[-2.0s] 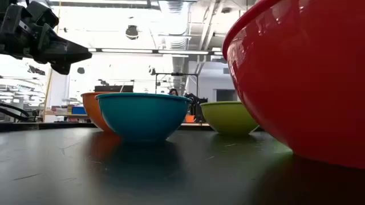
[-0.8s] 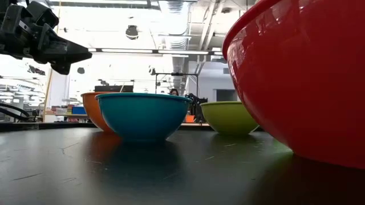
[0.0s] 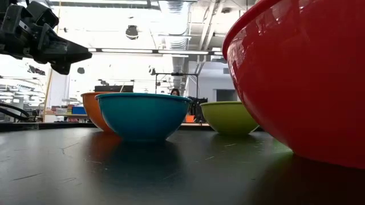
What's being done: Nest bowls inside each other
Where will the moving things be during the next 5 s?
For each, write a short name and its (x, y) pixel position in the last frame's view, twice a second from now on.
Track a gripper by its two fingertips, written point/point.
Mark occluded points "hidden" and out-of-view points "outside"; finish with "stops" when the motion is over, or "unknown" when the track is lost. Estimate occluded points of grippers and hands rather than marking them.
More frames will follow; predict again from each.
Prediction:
orange bowl: (122, 111) (122, 111) (122, 111) (122, 111) (122, 111) (122, 111) (122, 111) (129, 103) (159, 65) (189, 27) (208, 5)
right gripper: outside outside outside outside (200, 48)/(207, 54) (162, 82)/(172, 86) (153, 105)/(164, 108) (157, 110)/(161, 111) outside outside outside

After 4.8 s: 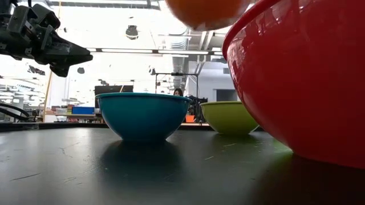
lime green bowl: (233, 117) (233, 117) (233, 117) (233, 117) (233, 117) (233, 117) (233, 117) (233, 117) (231, 90) (247, 31) hidden
right gripper: outside outside outside outside outside outside outside (254, 113)/(262, 114) (254, 85)/(258, 86) outside outside

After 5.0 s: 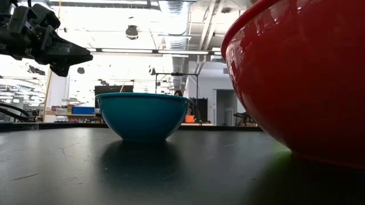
teal bowl: (144, 116) (144, 116) (144, 116) (144, 116) (144, 116) (144, 116) (144, 116) (144, 113) (144, 95) (145, 78) hidden
right gripper: outside outside outside outside outside outside outside (167, 88)/(177, 95) (167, 78)/(175, 83) (168, 69)/(173, 71) outside

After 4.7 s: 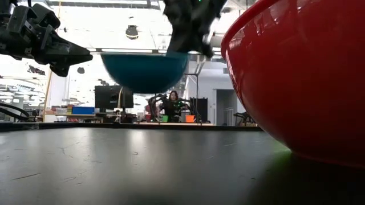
left gripper: (93, 58)/(91, 52) (93, 58)/(91, 52) (93, 58)/(91, 52) (93, 58)/(91, 52) (93, 58)/(91, 52) (93, 58)/(91, 52) (93, 58)/(91, 52) (93, 58)/(91, 52) (93, 58)/(91, 52) (88, 54)/(82, 47) (84, 55)/(78, 47)

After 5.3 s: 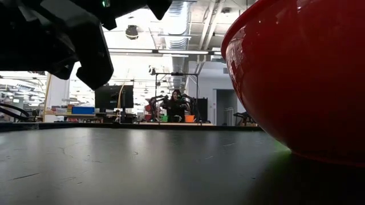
light blue bowl: hidden hidden hidden hidden hidden (42, 14) (186, 1) hidden hidden hidden hidden
left gripper: (84, 56)/(78, 50) (86, 60)/(80, 53) (87, 62)/(82, 55) (87, 62)/(82, 55) (87, 62)/(82, 55) (87, 62)/(82, 55) (90, 63)/(86, 56) (94, 66)/(91, 60) stops

